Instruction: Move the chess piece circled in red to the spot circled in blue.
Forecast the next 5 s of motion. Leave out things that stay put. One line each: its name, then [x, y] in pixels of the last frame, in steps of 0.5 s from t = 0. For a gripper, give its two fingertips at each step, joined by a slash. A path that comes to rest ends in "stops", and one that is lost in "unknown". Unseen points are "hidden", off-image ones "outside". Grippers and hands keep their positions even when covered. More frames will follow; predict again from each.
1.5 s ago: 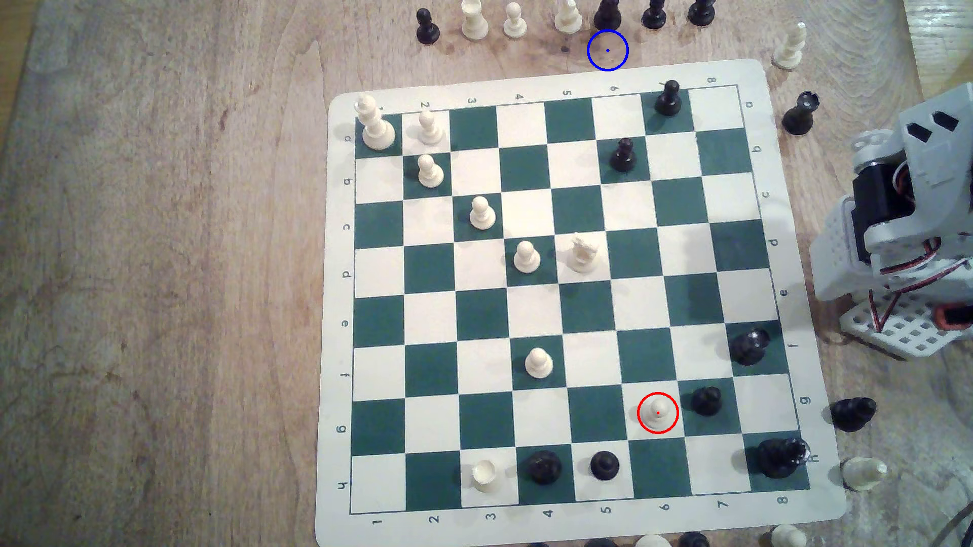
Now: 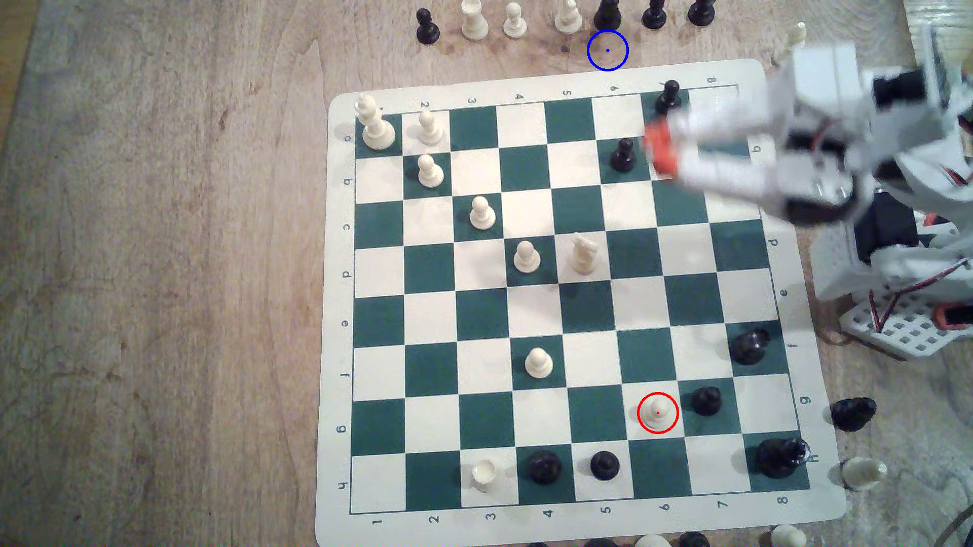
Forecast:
white pawn: [657, 412] [657, 412] [657, 412] [657, 412] [657, 412] [657, 412] [657, 413] [630, 306] [648, 137] [616, 37] [607, 33]
gripper: [645, 184]/[645, 184] [697, 344]/[709, 339] [692, 388]/[711, 378] [671, 406]/[690, 396] [649, 425]/[668, 415] [658, 420]/[676, 410] [658, 424]/[666, 420] [645, 345]/[653, 342] [654, 114]/[662, 119] [623, 61]/[630, 66] [607, 47]/[613, 52]

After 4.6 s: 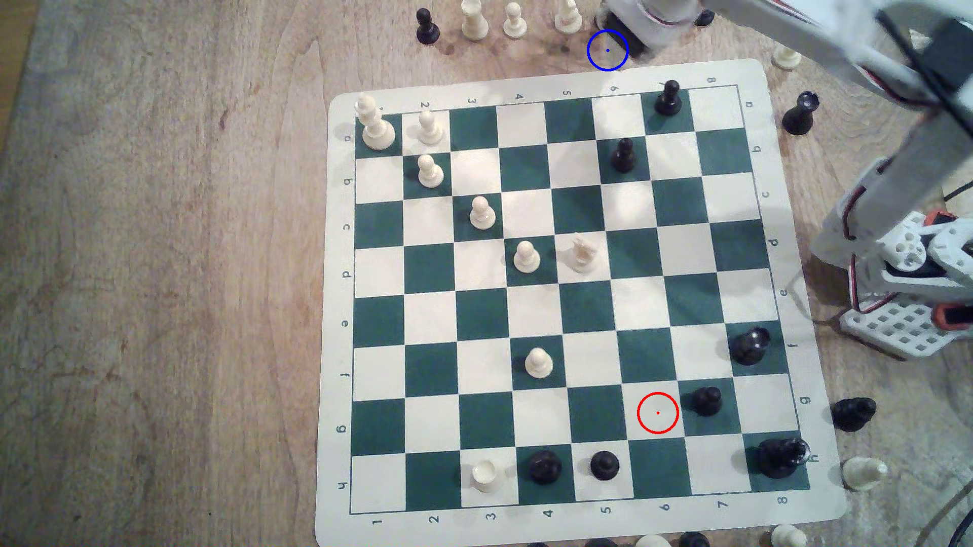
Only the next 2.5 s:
white pawn: [607, 21] [607, 36] [608, 47] hidden hidden [611, 50]
gripper: [616, 54]/[623, 59] [606, 48]/[612, 53] [605, 43]/[611, 48] [608, 52]/[614, 57] [624, 70]/[650, 89] [652, 77]/[683, 100]

